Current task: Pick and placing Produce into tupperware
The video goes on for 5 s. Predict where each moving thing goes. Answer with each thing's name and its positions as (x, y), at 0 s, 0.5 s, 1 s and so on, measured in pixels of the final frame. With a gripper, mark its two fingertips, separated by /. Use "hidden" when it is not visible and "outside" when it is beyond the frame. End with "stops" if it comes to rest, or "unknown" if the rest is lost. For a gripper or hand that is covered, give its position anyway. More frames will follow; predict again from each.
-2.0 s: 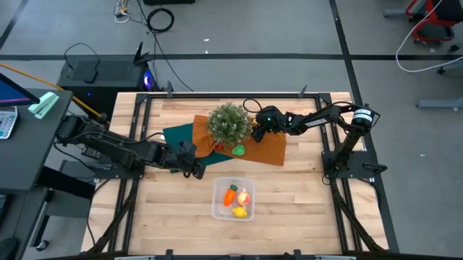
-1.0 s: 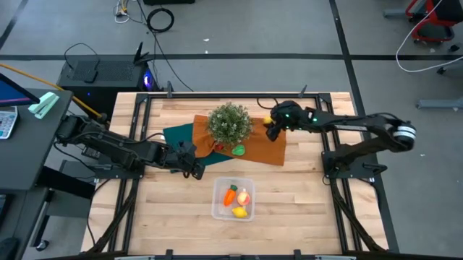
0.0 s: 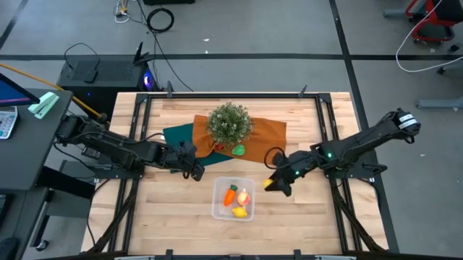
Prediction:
yellow toy lemon: (269, 183) (244, 186) (230, 190) (232, 200) (231, 202) (229, 204) (228, 208) (223, 200) stops
robot's left gripper: (200, 163)/(204, 165) (199, 169)/(202, 172) (189, 176)/(191, 180) (188, 176)/(190, 179) (187, 175)/(190, 179) (187, 176)/(190, 180) (187, 176)/(190, 180) (188, 175)/(190, 178) (188, 174)/(191, 177) (189, 173)/(191, 177) (192, 164)/(195, 167)
robot's right gripper: (265, 188)/(266, 183) (242, 191)/(242, 184) (229, 196)/(229, 188) (234, 207)/(234, 198) (232, 209)/(232, 200) (231, 210)/(231, 201) (233, 212)/(232, 200) (241, 191)/(242, 178) (261, 156)/(266, 144) (285, 160)/(292, 152) (290, 156)/(297, 149)

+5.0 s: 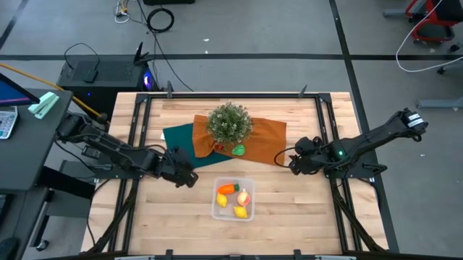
green toy vegetable: (238, 149) (238, 149) (238, 149) (238, 149) (238, 149) (238, 149) (238, 149) (238, 150) (240, 151) (246, 157) (249, 166)
robot's left gripper: (192, 164)/(195, 167) (193, 159)/(196, 161) (193, 152)/(196, 155) (192, 153)/(196, 156) (192, 155)/(195, 159) stops
robot's right gripper: (290, 156)/(297, 149) (281, 146)/(287, 138) (263, 150)/(266, 141) (250, 157)/(253, 143) (242, 154)/(245, 140) (237, 156)/(239, 142) (236, 156)/(238, 144) (236, 153)/(238, 146) (237, 153)/(238, 146) (247, 164)/(248, 156) (254, 176)/(253, 167)

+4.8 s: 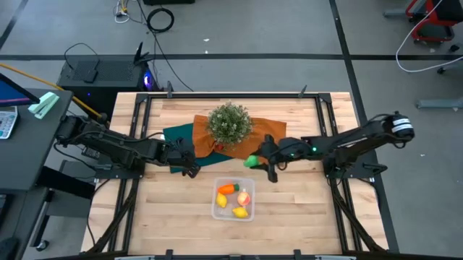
green toy vegetable: (251, 161) (246, 173) (241, 185) (237, 197) (234, 198) (232, 199) (233, 201) (233, 202) (232, 202) stops
robot's right gripper: (250, 165)/(250, 157) (252, 185)/(249, 176) (240, 196)/(235, 188) (238, 202)/(233, 195) (236, 203)/(231, 196) (234, 203)/(228, 196) (234, 206)/(228, 198) (235, 206)/(228, 197) (235, 196)/(229, 187) (240, 183)/(236, 176) (257, 157)/(256, 152)

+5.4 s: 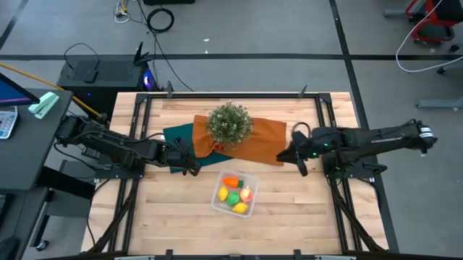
robot's left gripper: (194, 156)/(197, 158) (194, 148)/(197, 149) (209, 152)/(212, 153) (217, 149)/(221, 150) (216, 152)/(224, 153) (218, 151)/(226, 151) (217, 148)/(226, 151) (214, 143)/(223, 148) (215, 142)/(225, 148) stops
robot's right gripper: (276, 160)/(276, 158) (287, 166)/(287, 166) stops

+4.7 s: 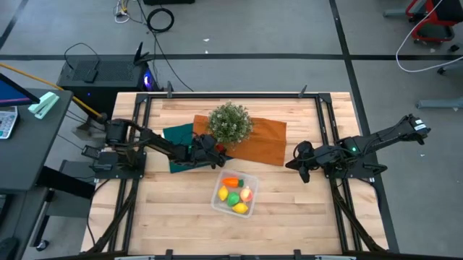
robot's left gripper: (213, 141)/(226, 150) (214, 142)/(226, 150) (214, 139)/(227, 147) (217, 137)/(228, 148) (222, 140)/(231, 151) (220, 141)/(230, 152) (221, 141)/(229, 151) (222, 143)/(227, 149) stops

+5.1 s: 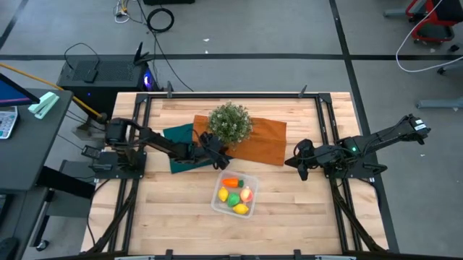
small red toy fruit: hidden (227, 159) (228, 158) (232, 165) (232, 177) (233, 182) (236, 186) stops
robot's left gripper: (225, 144)/(228, 147) (229, 152)/(231, 156) (230, 156)/(233, 160) (234, 160)/(236, 164) (236, 174)/(237, 178) (233, 177)/(234, 182) (240, 182)/(240, 188) (236, 186)/(236, 192) (237, 185)/(238, 192) (244, 181)/(245, 193) (257, 155)/(259, 163)

